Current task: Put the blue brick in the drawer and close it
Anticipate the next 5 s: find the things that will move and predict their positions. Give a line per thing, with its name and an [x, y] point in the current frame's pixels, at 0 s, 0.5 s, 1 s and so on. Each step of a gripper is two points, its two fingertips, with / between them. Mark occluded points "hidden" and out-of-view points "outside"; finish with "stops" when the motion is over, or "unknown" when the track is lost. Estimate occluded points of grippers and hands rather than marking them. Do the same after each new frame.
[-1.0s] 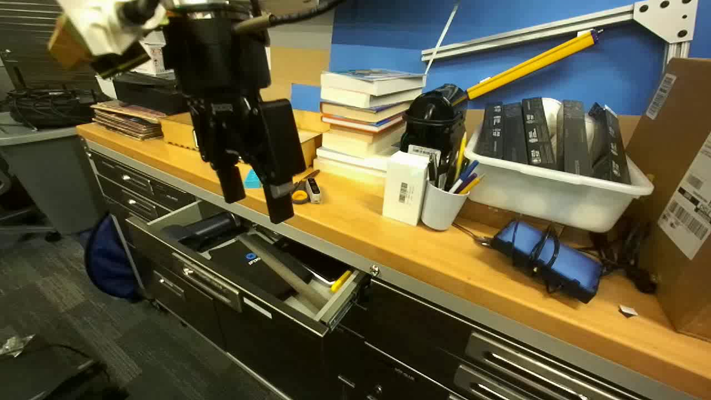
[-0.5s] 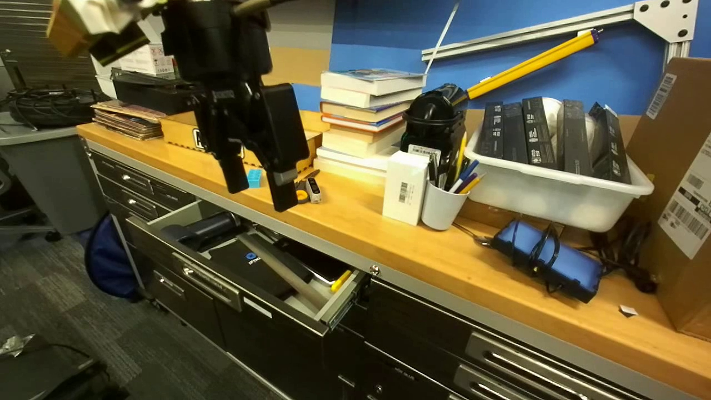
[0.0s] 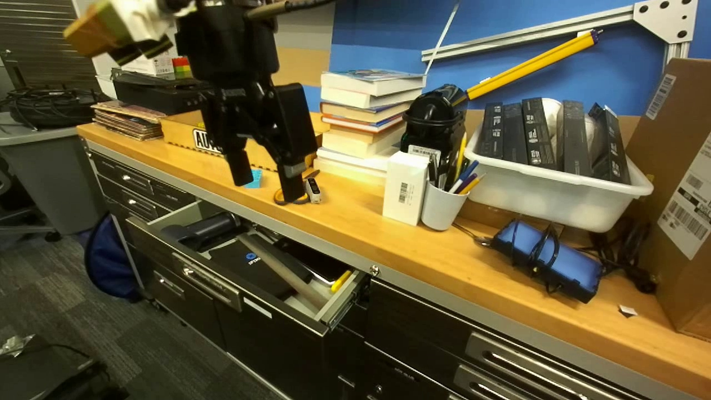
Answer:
blue brick: [253, 178] [253, 178] [253, 178] [253, 178] [253, 178] [258, 179] [261, 187] [263, 212] [268, 239] [275, 260] [279, 270]
gripper: [295, 199]/[247, 186] [301, 155]/[255, 147] [291, 158]/[250, 152] [281, 164]/[244, 160] [275, 175]/[240, 172] [272, 183]/[250, 181] [272, 188]/[258, 187] [270, 213]/[254, 210] [279, 250]/[264, 246] [288, 253]/[258, 243] [274, 291]/[238, 269]

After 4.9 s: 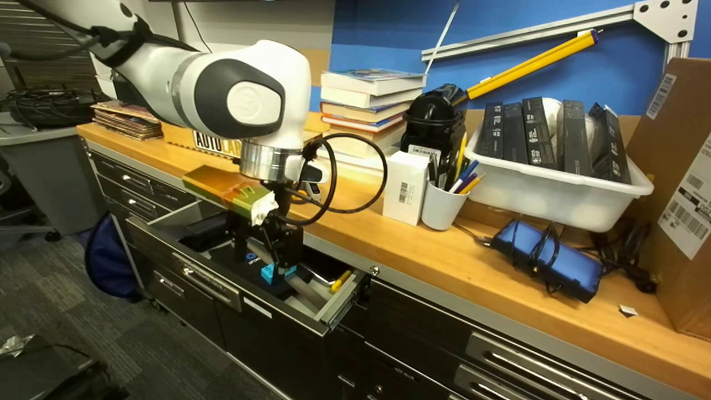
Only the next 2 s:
black drawer with silver handle: [244, 267] [244, 267] [250, 265] [265, 261] [279, 258]
gripper: [277, 284]/[241, 264] [266, 323]/[233, 295] [272, 325]/[245, 297] [298, 298]/[280, 273] [310, 289]/[298, 264]

